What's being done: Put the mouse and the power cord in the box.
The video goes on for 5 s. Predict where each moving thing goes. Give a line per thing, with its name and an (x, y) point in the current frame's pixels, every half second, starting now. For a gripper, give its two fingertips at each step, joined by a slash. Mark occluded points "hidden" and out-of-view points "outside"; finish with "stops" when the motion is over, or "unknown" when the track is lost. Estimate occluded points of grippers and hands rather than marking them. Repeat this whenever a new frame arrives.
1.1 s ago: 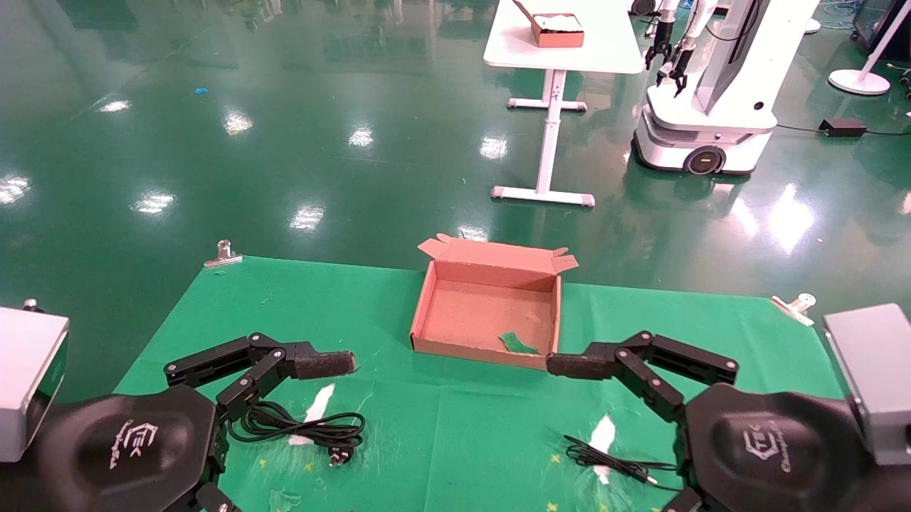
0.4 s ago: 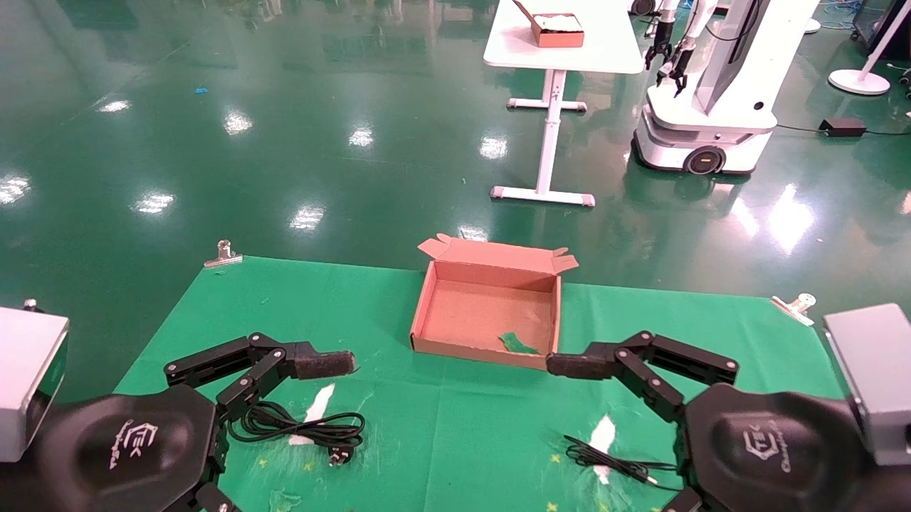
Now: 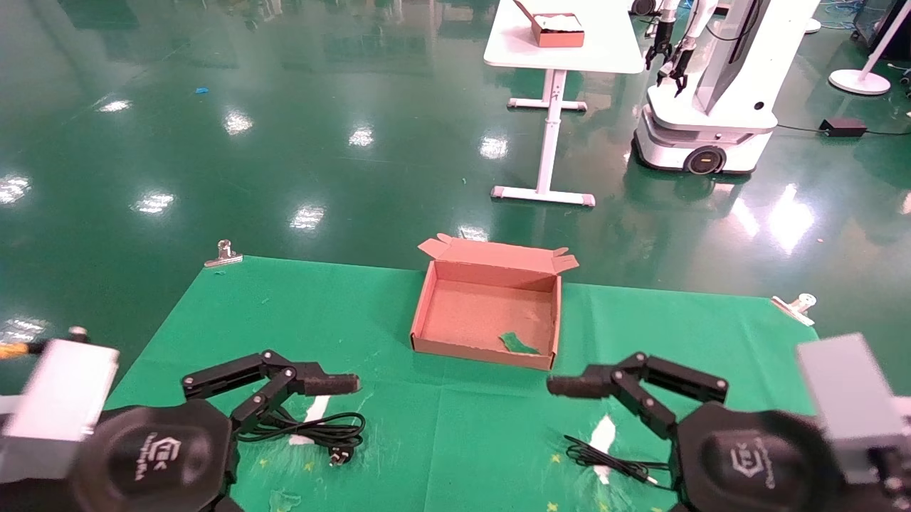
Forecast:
black wired mouse: hidden hidden (715, 464) (715, 464) (715, 464) (715, 464) (715, 464) (704, 434) (587, 346) (483, 302) (486, 320)
black bundled power cord: (298, 430) (298, 430) (298, 430) (298, 430) (298, 430) (298, 430) (303, 423) (296, 364) (342, 206) (399, 142) (404, 197)
robot's left gripper: outside/(352, 402) (344, 493)/(351, 414) (307, 450)/(319, 393) (293, 446)/(305, 392) (291, 446)/(304, 394) (297, 439)/(306, 401) (302, 429)/(306, 412) (297, 394)/(297, 386) (354, 219)/(349, 215) (392, 138)/(387, 134) (408, 205)/(404, 199)
robot's right gripper: (562, 496)/(569, 386) (609, 477)/(613, 402) (633, 469)/(631, 408) (629, 474)/(622, 415) (627, 472)/(621, 418) (622, 462)/(618, 428) (618, 451)/(617, 439) (622, 399)/(622, 395) (571, 255)/(572, 251) (496, 263)/(497, 260) (498, 280)/(500, 276)

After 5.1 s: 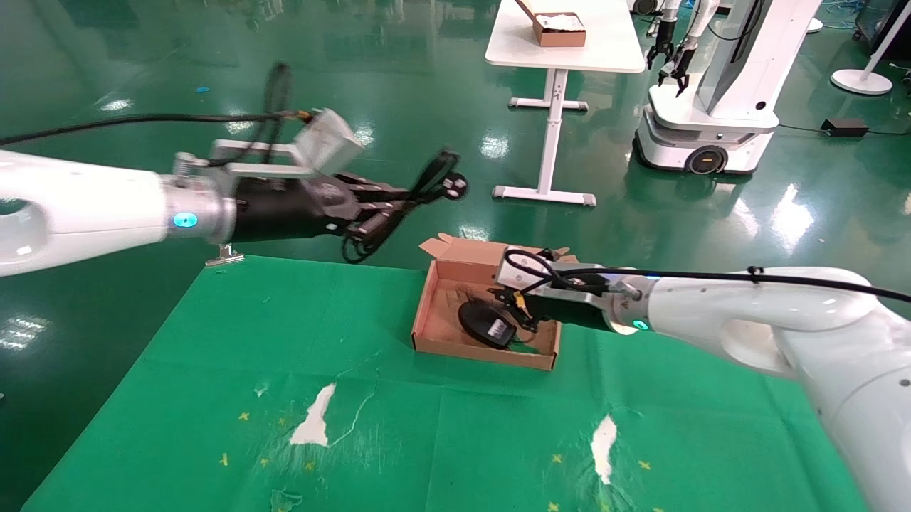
black bundled power cord: (404, 205) (446, 247) (488, 289) (484, 335) stops
robot's left gripper: (416, 211)/(413, 205) (482, 267)/(480, 260) (491, 287)/(488, 279) (490, 298)/(481, 277) (475, 318)/(453, 276) (437, 348)/(412, 286) (383, 424)/(368, 330) outside/(340, 387) outside/(341, 385) stops
robot's right gripper: (504, 276)/(506, 271) (603, 199)/(609, 177) (634, 191)/(644, 144) (611, 209)/(629, 151) (579, 231)/(606, 172) (560, 270)/(590, 206) (552, 364)/(574, 279) outside/(561, 381) (556, 504)/(562, 376) (556, 493)/(563, 369) (556, 490)/(563, 367)

